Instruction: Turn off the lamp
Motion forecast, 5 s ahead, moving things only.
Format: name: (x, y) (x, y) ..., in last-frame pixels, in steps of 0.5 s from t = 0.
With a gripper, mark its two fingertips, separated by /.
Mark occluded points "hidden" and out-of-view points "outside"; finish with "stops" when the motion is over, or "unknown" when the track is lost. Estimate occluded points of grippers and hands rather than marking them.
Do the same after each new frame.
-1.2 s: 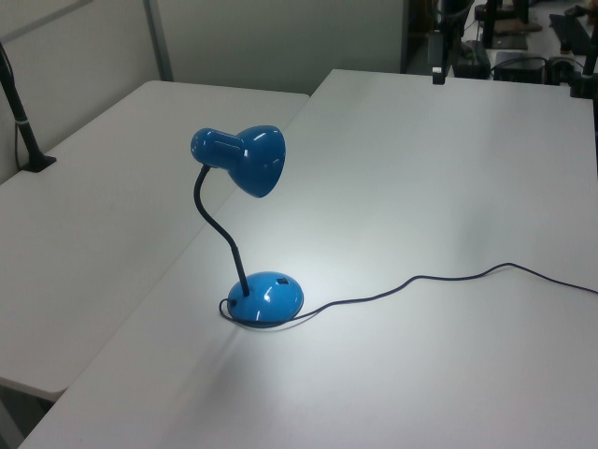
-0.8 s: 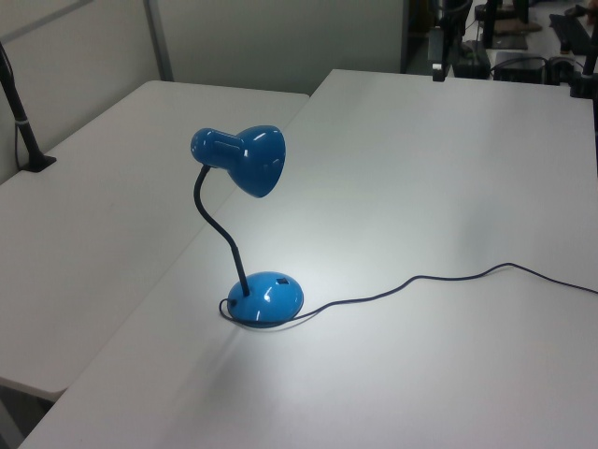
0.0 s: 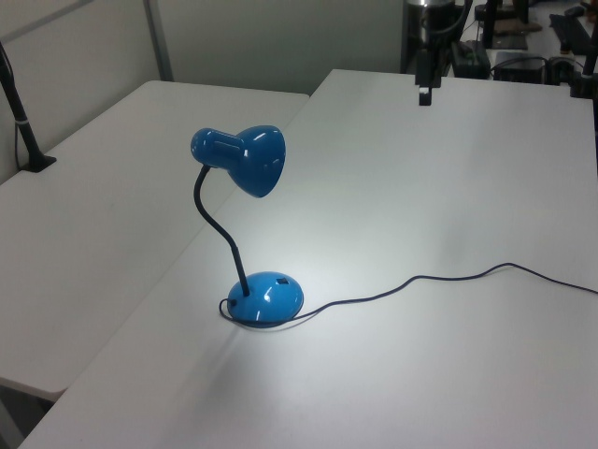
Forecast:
gripper: (435, 88)/(426, 105) (376, 149)/(377, 163) (332, 218)/(332, 218) (298, 255)/(298, 256) (291, 276)/(291, 276) (293, 279)/(293, 280) (289, 272)/(289, 272) (283, 280)/(283, 280) (285, 280)/(285, 280) (305, 281)/(305, 281) (381, 151)/(380, 162)

